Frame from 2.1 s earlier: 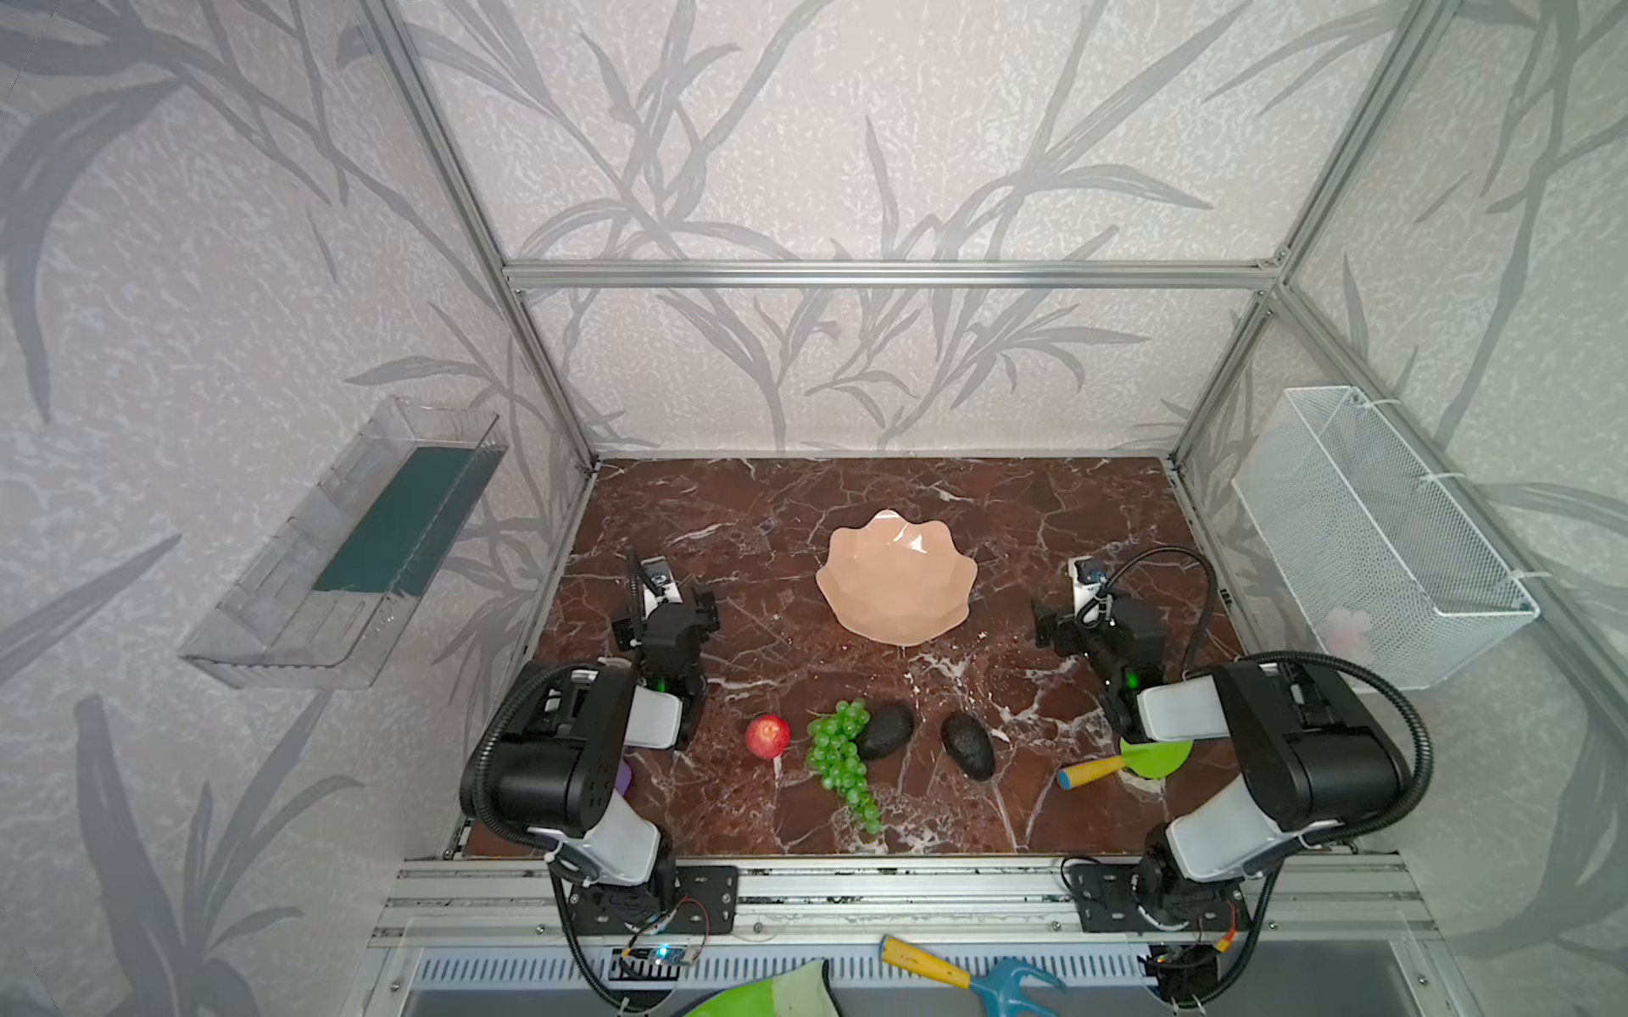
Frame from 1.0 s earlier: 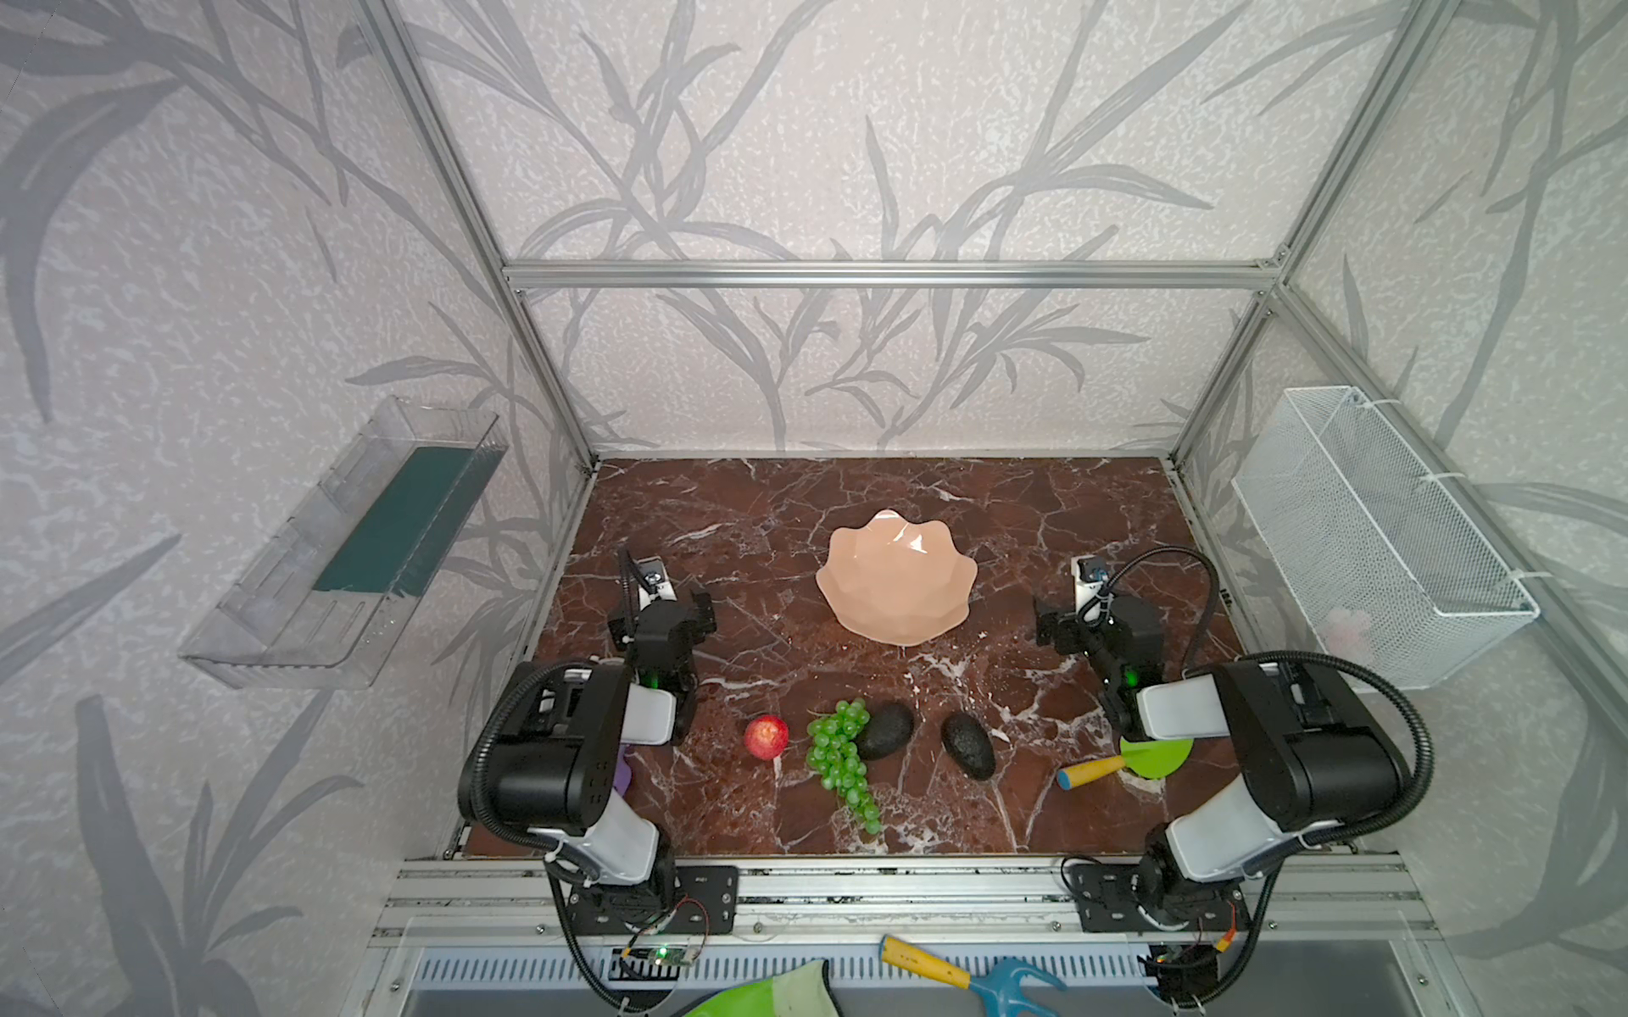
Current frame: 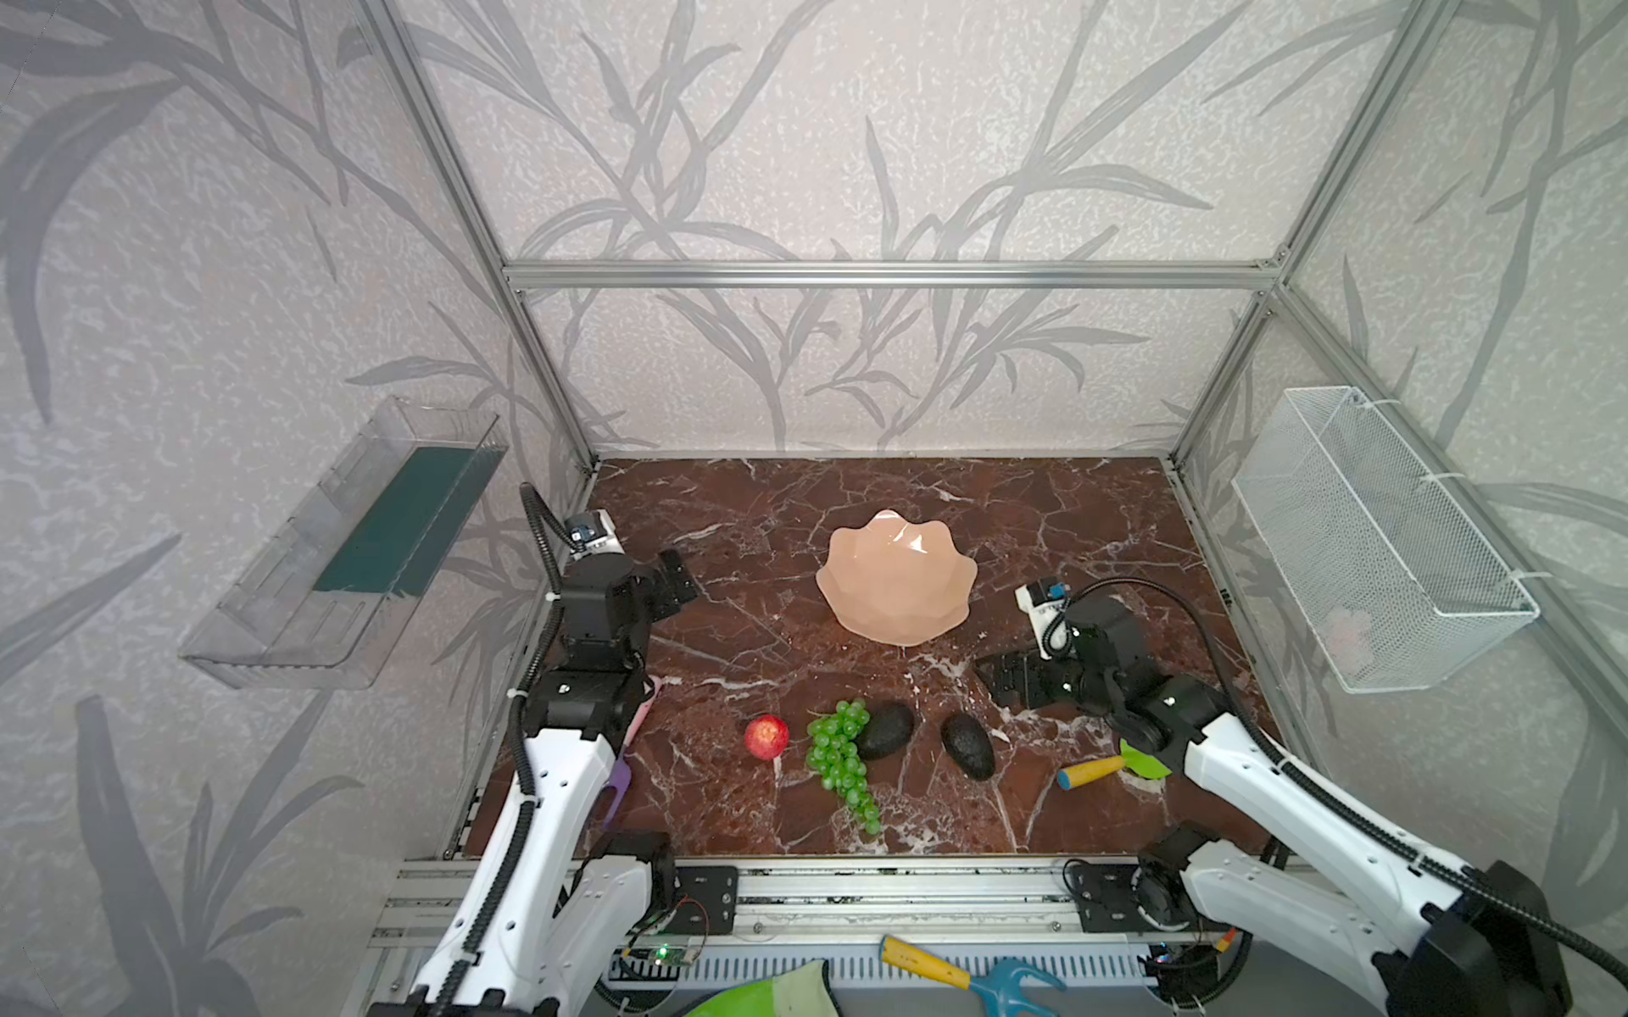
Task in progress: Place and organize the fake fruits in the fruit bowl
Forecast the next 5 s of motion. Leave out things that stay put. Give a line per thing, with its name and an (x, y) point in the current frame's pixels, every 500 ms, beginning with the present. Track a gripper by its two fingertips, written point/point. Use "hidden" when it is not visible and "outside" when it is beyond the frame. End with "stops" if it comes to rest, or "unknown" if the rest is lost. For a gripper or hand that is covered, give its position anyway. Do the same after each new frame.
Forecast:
dark avocado: (967, 745) (967, 745) (964, 742) (930, 655) (880, 584) stops
left gripper: (641, 582)/(674, 552) (651, 597)/(674, 562) (651, 597)/(672, 562) (651, 597)/(669, 562) (653, 602)/(669, 565) (662, 629)/(675, 587) (690, 685)/(706, 640) (749, 747)/(780, 708) (749, 751)/(785, 720) (748, 748)/(784, 722) (813, 622)/(849, 607)
right gripper: (977, 664)/(1010, 699) (959, 727)/(977, 773) (949, 727)/(974, 765) (914, 638)/(940, 677) (867, 569)/(887, 604) (867, 561)/(887, 596) (881, 553)/(900, 587) (910, 580)/(923, 619) (921, 582)/(934, 622) (930, 582)/(943, 620) (954, 580)/(964, 620)

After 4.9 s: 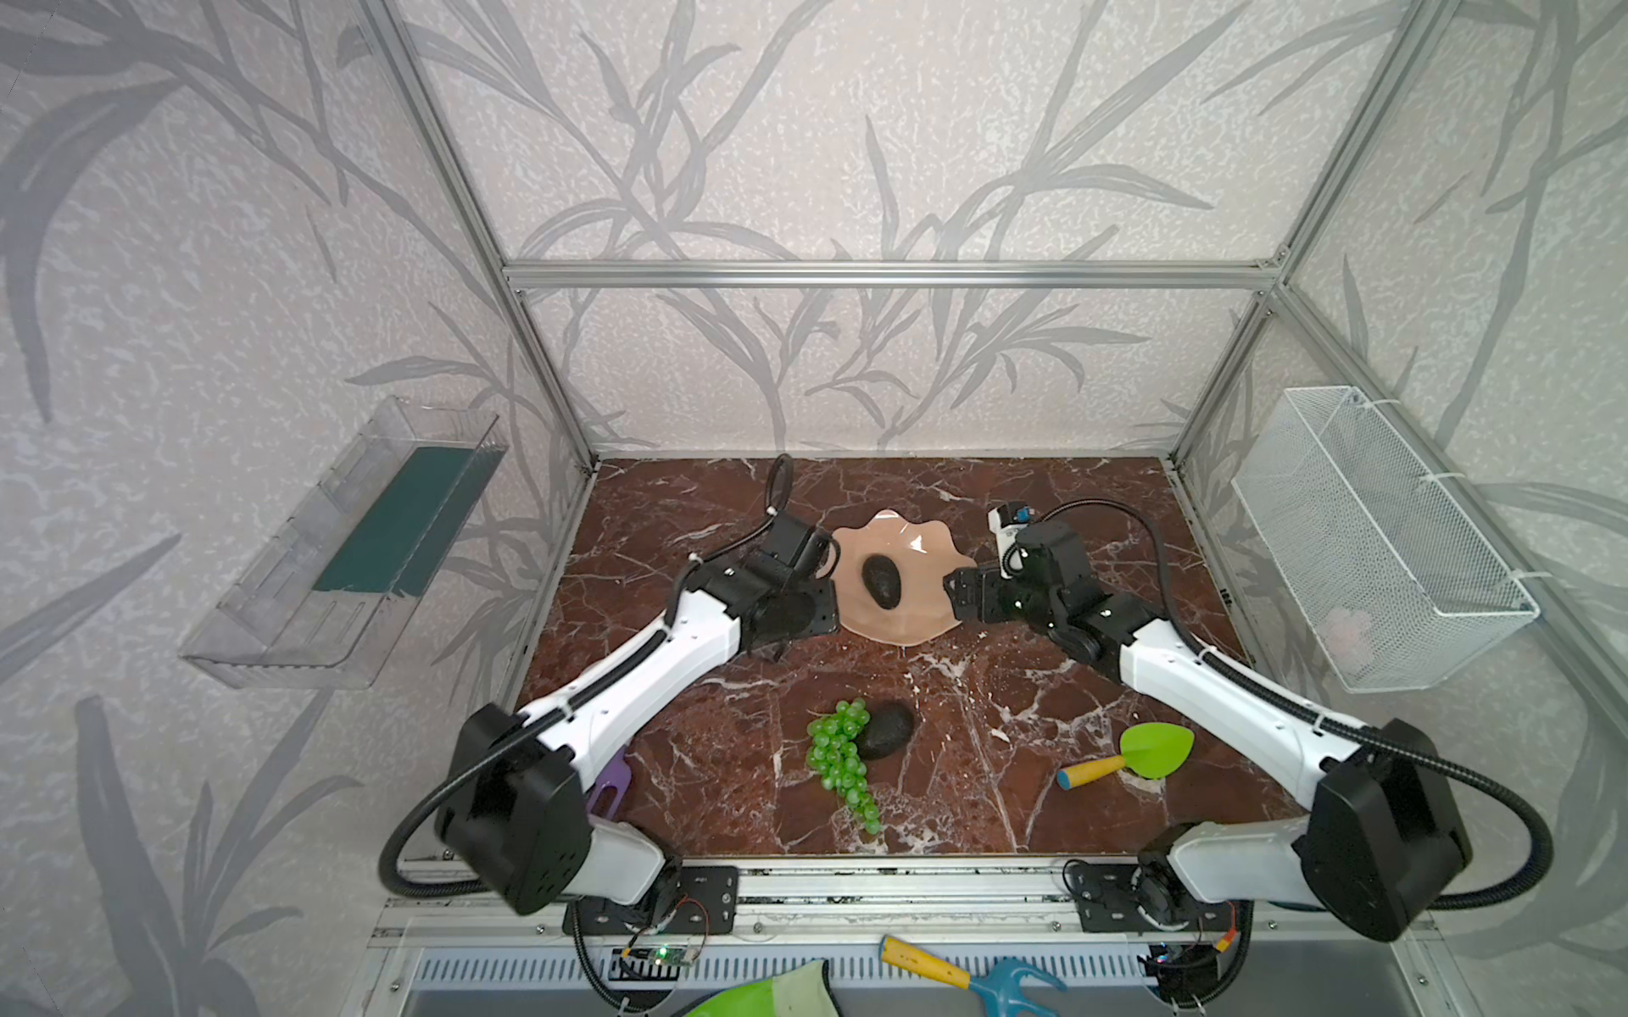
dark avocado: (883, 730) (883, 730) (883, 730) (883, 730) (883, 730) (883, 730) (883, 730) (885, 727) (891, 712) (919, 638) (900, 619)
left gripper: (796, 628)/(832, 610) (879, 600)/(916, 592) (900, 598)/(940, 593) (895, 600)/(945, 593) (849, 589)/(894, 574) (727, 610)/(761, 585) (688, 611)/(721, 587) (682, 610)/(715, 587) stops
right gripper: (949, 577)/(959, 618) (975, 589)/(983, 630) (980, 596)/(988, 637) (979, 597)/(987, 638) (953, 631)/(964, 673) (888, 695)/(894, 742) (879, 703)/(886, 752) (878, 704)/(885, 748) (885, 690)/(893, 733) (911, 618)/(922, 658) (889, 598)/(904, 637)

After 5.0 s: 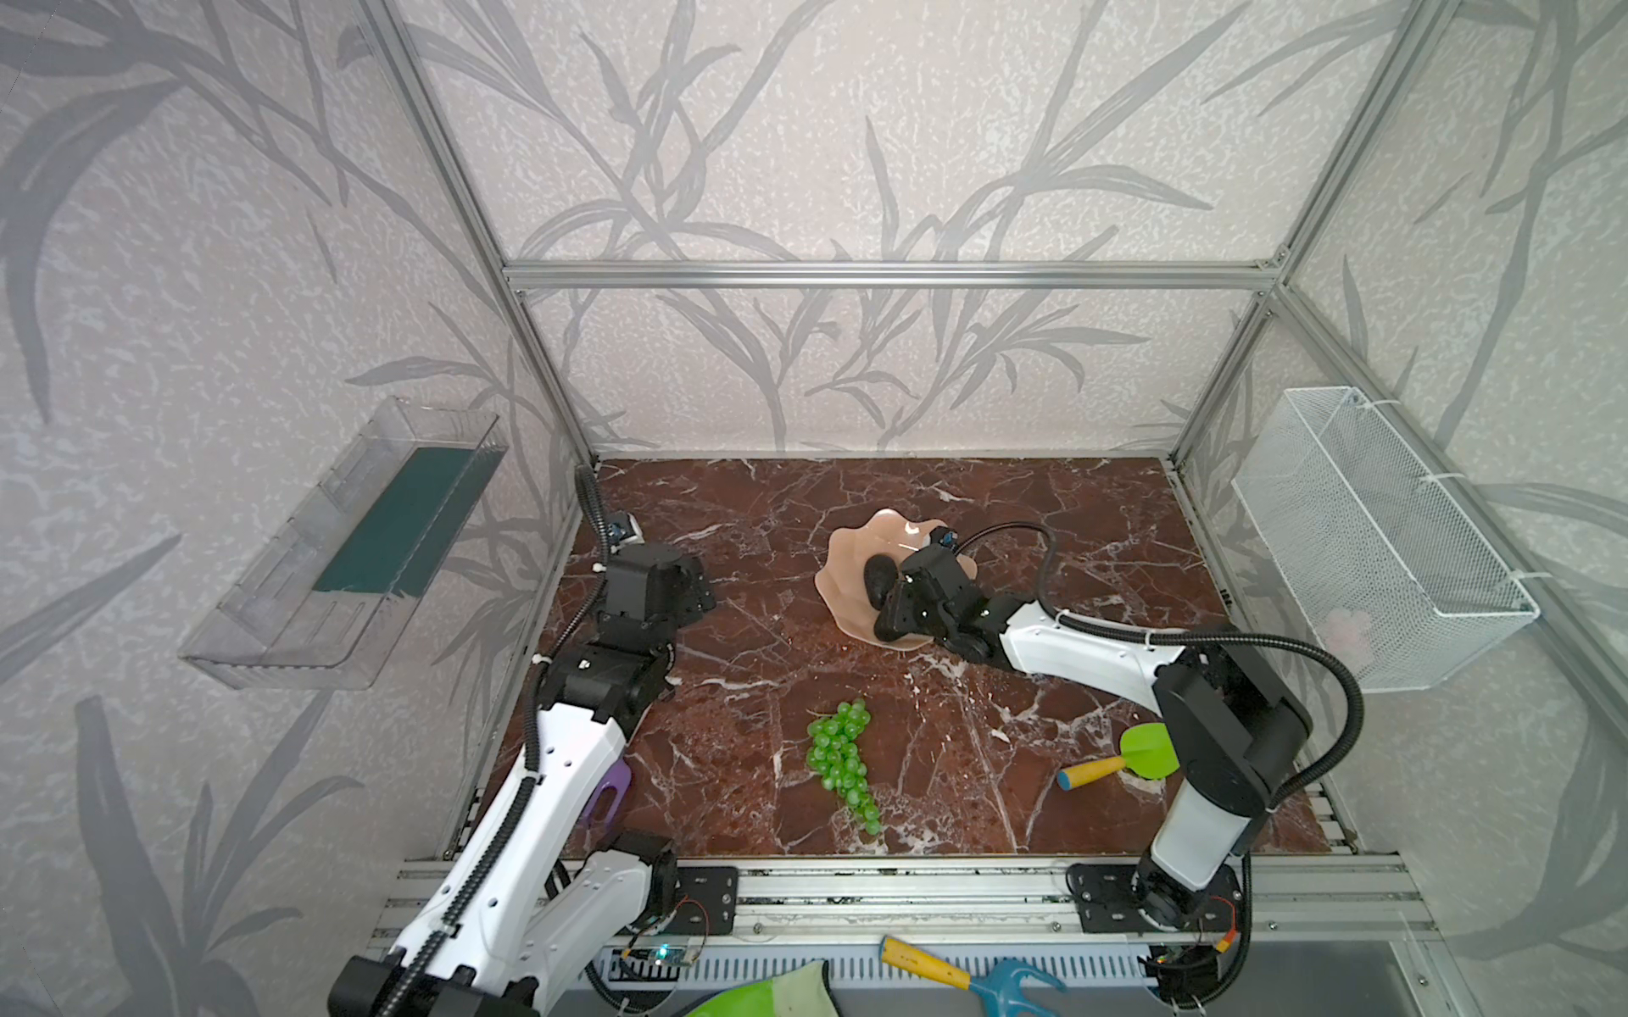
green grape bunch: (842, 760) (842, 760) (842, 760) (842, 760) (843, 760) (848, 754) (851, 725) (911, 615) (921, 579) stops
right gripper: (888, 597)/(903, 636) (885, 585)/(900, 625) (883, 593)/(890, 638) (829, 763)/(862, 801) (809, 773)/(844, 806) (824, 768)/(852, 790) (837, 742)/(865, 761) (895, 625)/(921, 643) (904, 587)/(934, 599) (906, 575)/(943, 589) (962, 557)/(977, 600)

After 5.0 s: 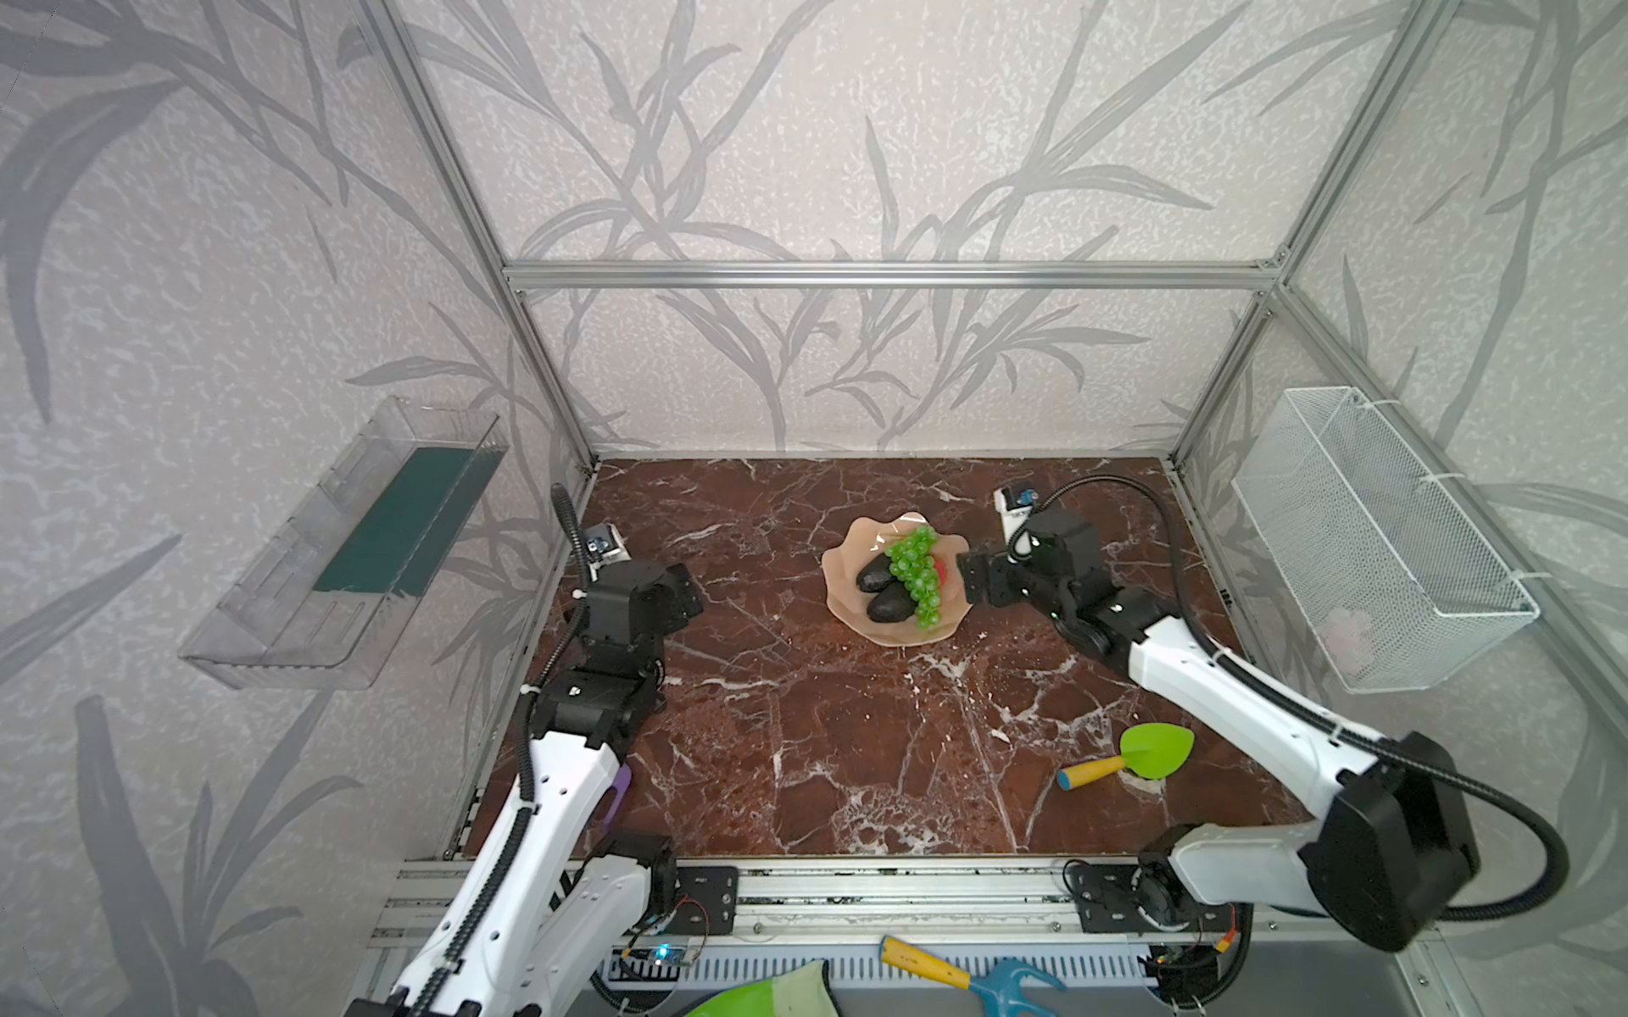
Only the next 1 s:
left gripper: (654, 610)/(695, 582) (605, 618)/(710, 597) (613, 631)/(710, 610)
right gripper: (961, 557)/(977, 600) (1063, 610)/(1112, 638) (1048, 613)/(1109, 636)

